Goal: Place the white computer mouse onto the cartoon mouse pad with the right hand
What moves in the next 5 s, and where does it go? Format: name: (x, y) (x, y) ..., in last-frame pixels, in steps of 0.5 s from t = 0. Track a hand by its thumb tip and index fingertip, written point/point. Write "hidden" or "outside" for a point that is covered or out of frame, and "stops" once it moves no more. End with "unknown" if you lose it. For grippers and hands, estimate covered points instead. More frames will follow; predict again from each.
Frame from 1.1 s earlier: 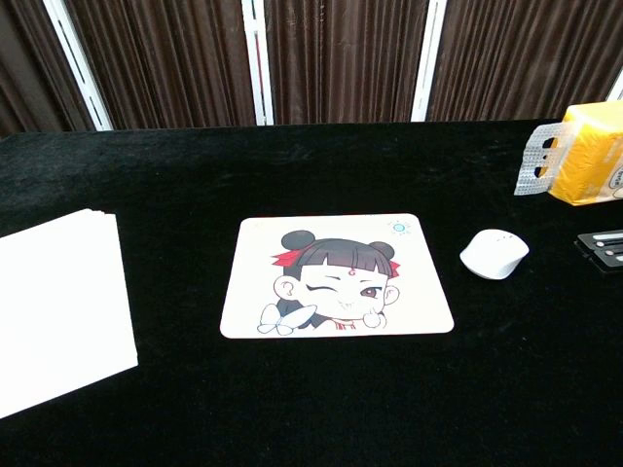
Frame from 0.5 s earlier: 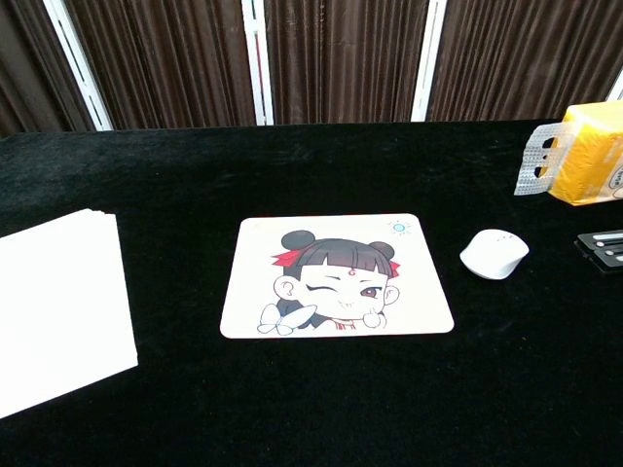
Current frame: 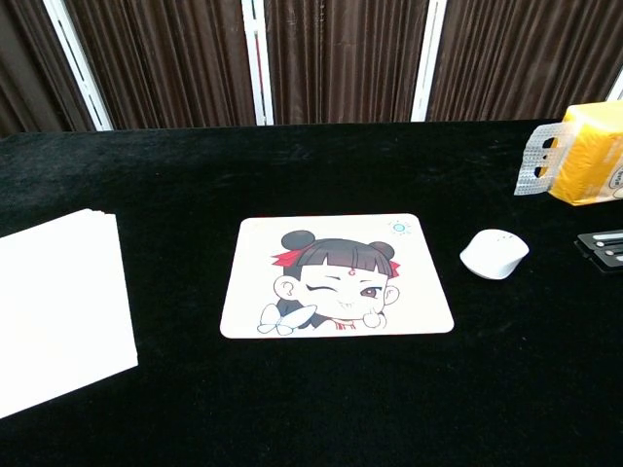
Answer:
white computer mouse: (494, 254) (494, 254) (494, 254) (494, 254) (494, 254) (494, 254) (494, 254) (493, 248) (494, 253) (490, 250) (465, 236)
right robot hand: outside outside outside (589, 235)/(541, 149) (530, 267)/(488, 202) (518, 276)/(477, 222) (523, 277)/(486, 227) (511, 280)/(475, 231) (500, 278)/(470, 236) (496, 273)/(469, 231) (472, 262)/(444, 217)

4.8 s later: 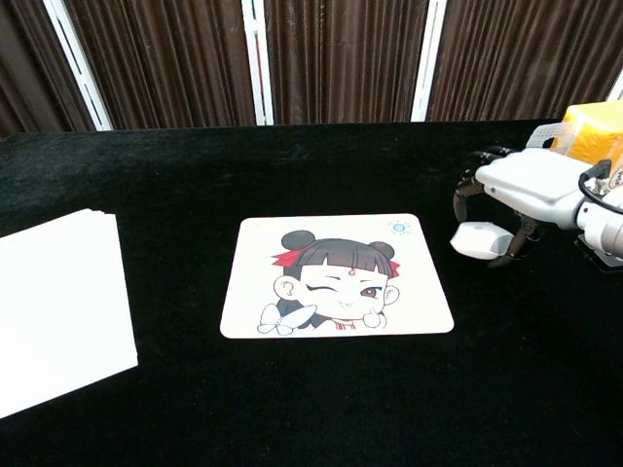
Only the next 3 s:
white computer mouse: (483, 240) (439, 231) (371, 236) (347, 254) (332, 273) (329, 280) (330, 279)
right robot hand: (490, 265)/(461, 221) (446, 258)/(419, 210) (379, 262)/(354, 214) (354, 279)/(329, 234) (343, 298)/(307, 241) (354, 298)/(312, 222) (425, 285)/(371, 197)

